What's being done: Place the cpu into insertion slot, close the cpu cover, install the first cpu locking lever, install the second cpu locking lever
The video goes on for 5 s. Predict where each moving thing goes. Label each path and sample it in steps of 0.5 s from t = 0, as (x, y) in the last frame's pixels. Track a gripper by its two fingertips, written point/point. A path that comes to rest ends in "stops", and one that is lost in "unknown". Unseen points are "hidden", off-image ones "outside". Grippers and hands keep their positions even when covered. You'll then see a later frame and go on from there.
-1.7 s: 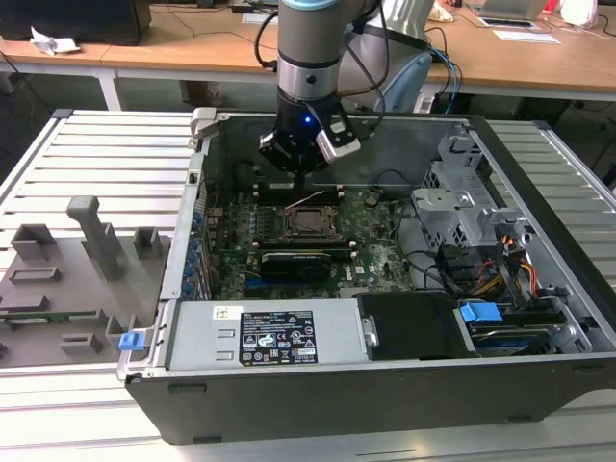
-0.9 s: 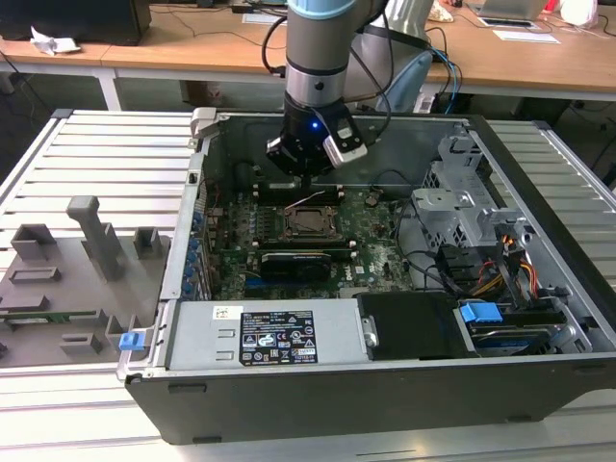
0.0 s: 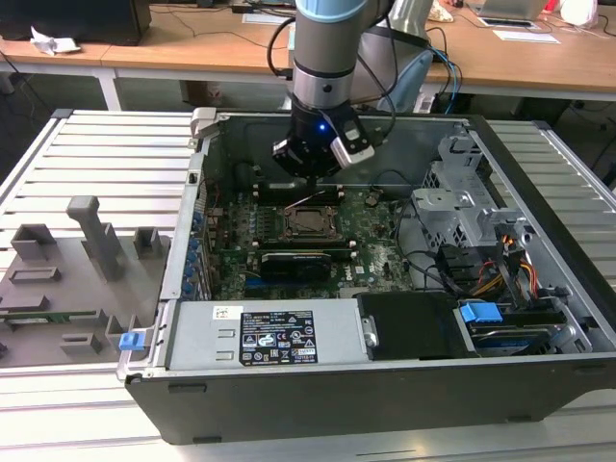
gripper: (310, 193)/(310, 193) (314, 194)/(314, 194) (315, 198)/(315, 198) (317, 199)/(317, 199) stops

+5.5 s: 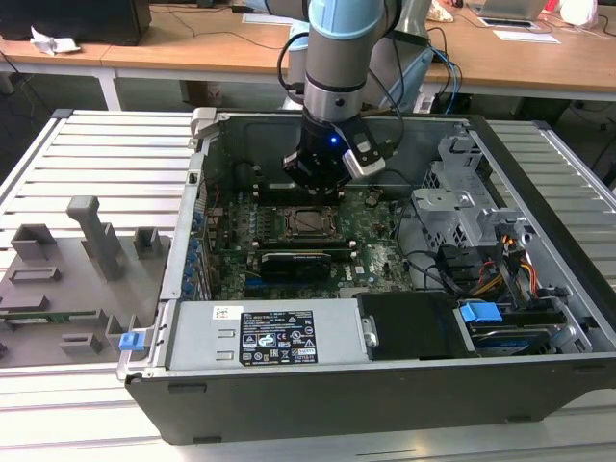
gripper: (319, 204)/(318, 204) (319, 206)/(319, 206) (319, 205)/(319, 205) (320, 199)/(319, 199) (321, 198)/(321, 198) (322, 206)/(322, 206) (323, 209)/(322, 209) (324, 215)/(323, 215) (324, 219)/(324, 219) (325, 223)/(324, 223) (325, 227)/(325, 227)

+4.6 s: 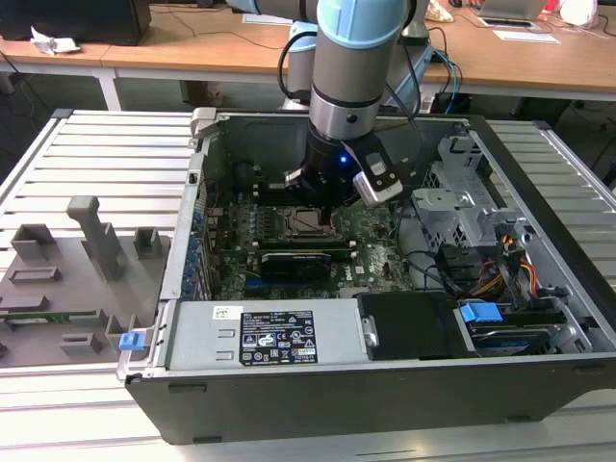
gripper: (325, 224)/(324, 224) (325, 228)/(324, 228) (314, 230)/(313, 230) (300, 232)/(300, 232) (297, 235)/(297, 235) (290, 234)/(290, 234) (288, 237)/(287, 237) stops

